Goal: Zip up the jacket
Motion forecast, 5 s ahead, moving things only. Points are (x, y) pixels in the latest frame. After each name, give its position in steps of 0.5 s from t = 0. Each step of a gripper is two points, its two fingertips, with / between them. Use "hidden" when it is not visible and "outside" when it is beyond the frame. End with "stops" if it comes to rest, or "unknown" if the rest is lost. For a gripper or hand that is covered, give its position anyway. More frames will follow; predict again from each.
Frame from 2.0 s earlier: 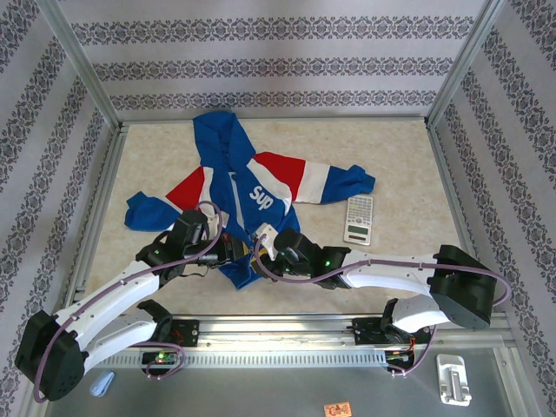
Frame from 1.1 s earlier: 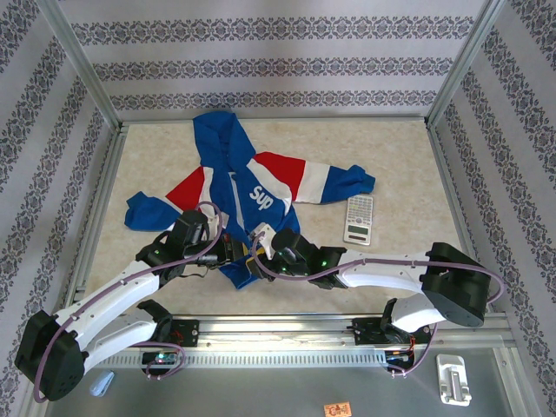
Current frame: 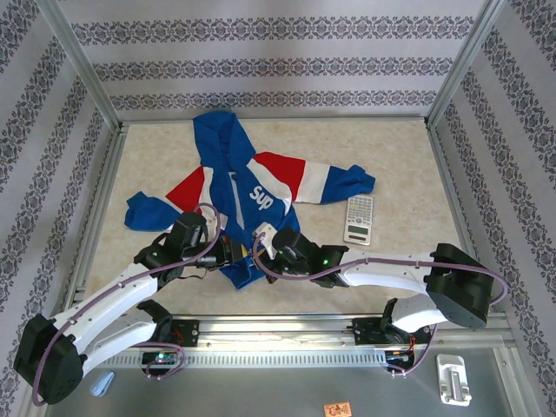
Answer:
robot's left gripper: (246, 253)/(246, 253) (244, 260)/(244, 260) (238, 267)/(243, 266) (238, 265)/(244, 263) (241, 264)/(241, 264) (242, 266)/(242, 266) (243, 270)/(243, 270) stops
robot's right gripper: (256, 258)/(256, 258) (256, 254)/(256, 254) (253, 259)/(253, 259) (250, 262)/(250, 262) (249, 257)/(249, 257) (248, 254)/(248, 254) (247, 247)/(247, 247) (253, 265)/(258, 255) (254, 263)/(261, 258) (249, 265)/(255, 261) (252, 267)/(256, 264)

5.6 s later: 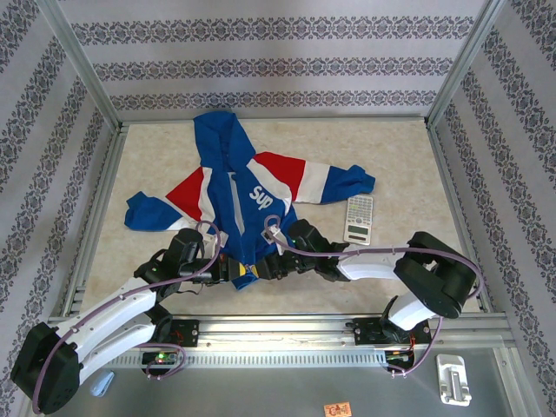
robot's right gripper: (253, 271)/(257, 268) (253, 269)/(254, 269) (252, 268)/(252, 268) (252, 268)/(252, 267) (251, 267)/(251, 267) (250, 271)/(251, 269) (250, 274)/(250, 273) (245, 278)/(248, 273) (246, 273)/(247, 273) (249, 268)/(249, 268) (254, 257)/(254, 257)

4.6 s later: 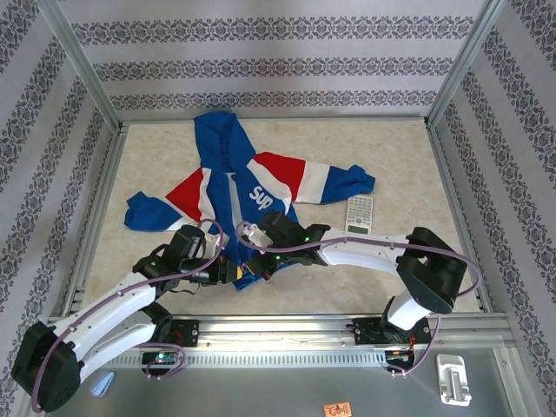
robot's left gripper: (240, 275)/(240, 275) (243, 271)/(243, 271) (245, 271)/(245, 271) (246, 278)/(246, 278) (242, 277)/(243, 277) (238, 283)/(238, 283) (242, 272)/(242, 272) (244, 268)/(245, 268) (244, 264)/(245, 264) stops
robot's right gripper: (250, 266)/(250, 266) (253, 256)/(254, 256) (253, 249)/(253, 249) (254, 231)/(255, 231) (254, 241)/(263, 236) (232, 253)/(240, 250) (263, 243)/(268, 242) (265, 234)/(270, 232) (243, 243)/(247, 242) (246, 235)/(250, 233) (245, 238)/(249, 237)

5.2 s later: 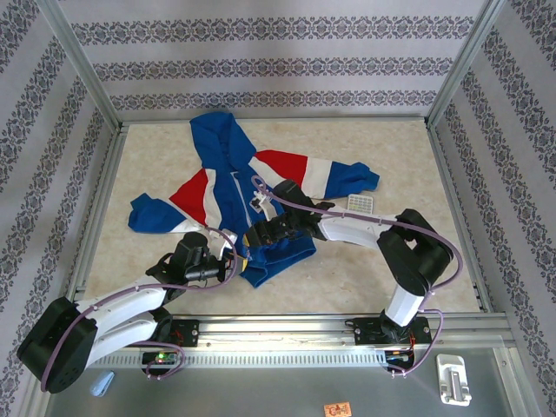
robot's right gripper: (245, 241)/(249, 240) (246, 245)/(249, 244) (242, 247)/(246, 246) (247, 241)/(248, 241) (252, 240)/(252, 240) (252, 239)/(252, 239) (251, 238)/(251, 238) (251, 237)/(251, 237) (255, 233)/(255, 233) (254, 232)/(254, 232) (252, 240)/(252, 240)

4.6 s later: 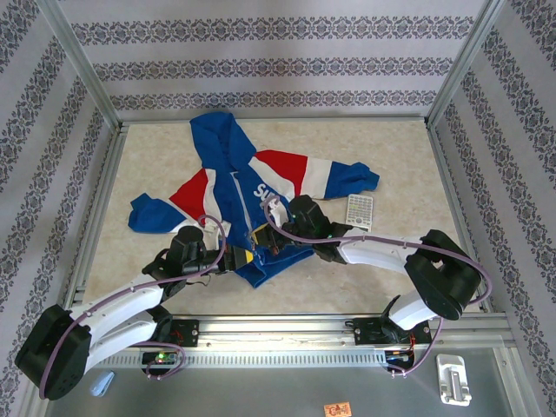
robot's left gripper: (252, 258)/(252, 258) (252, 266)/(252, 266) (250, 269)/(251, 269) (248, 269)/(248, 269) (245, 269)/(245, 269) (245, 270)/(245, 270) (245, 269)/(246, 269) (245, 269)/(245, 269) (245, 271)/(245, 271) (245, 277)/(245, 277) (245, 280)/(245, 280)
robot's right gripper: (254, 234)/(254, 233) (253, 240)/(253, 240) (247, 225)/(247, 225) (246, 210)/(246, 210) (241, 194)/(241, 194) (239, 181)/(239, 181) (231, 168)/(231, 168) (228, 157)/(228, 157) (229, 146)/(229, 146) (231, 128)/(231, 128) (239, 145)/(239, 145)

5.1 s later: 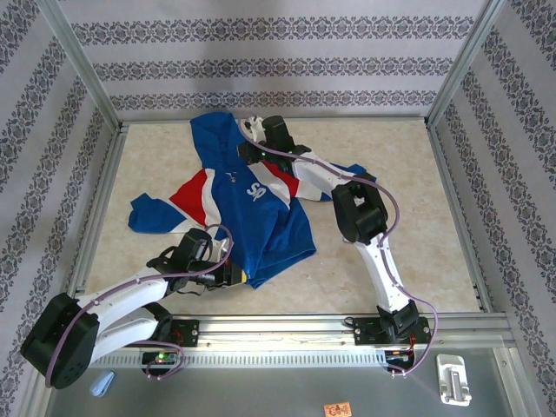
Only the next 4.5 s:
robot's left gripper: (245, 279)/(245, 279) (231, 255)/(239, 253) (184, 214)/(200, 211) (154, 221)/(182, 218) (155, 221)/(186, 220) (153, 213)/(185, 213) (163, 200)/(193, 201) (164, 190)/(193, 190) stops
robot's right gripper: (239, 149)/(241, 148) (249, 171)/(255, 169) (283, 183)/(296, 179) (335, 204)/(363, 200) (377, 208)/(410, 214) (373, 208)/(406, 212) (366, 197)/(397, 199) (361, 186)/(391, 187) stops

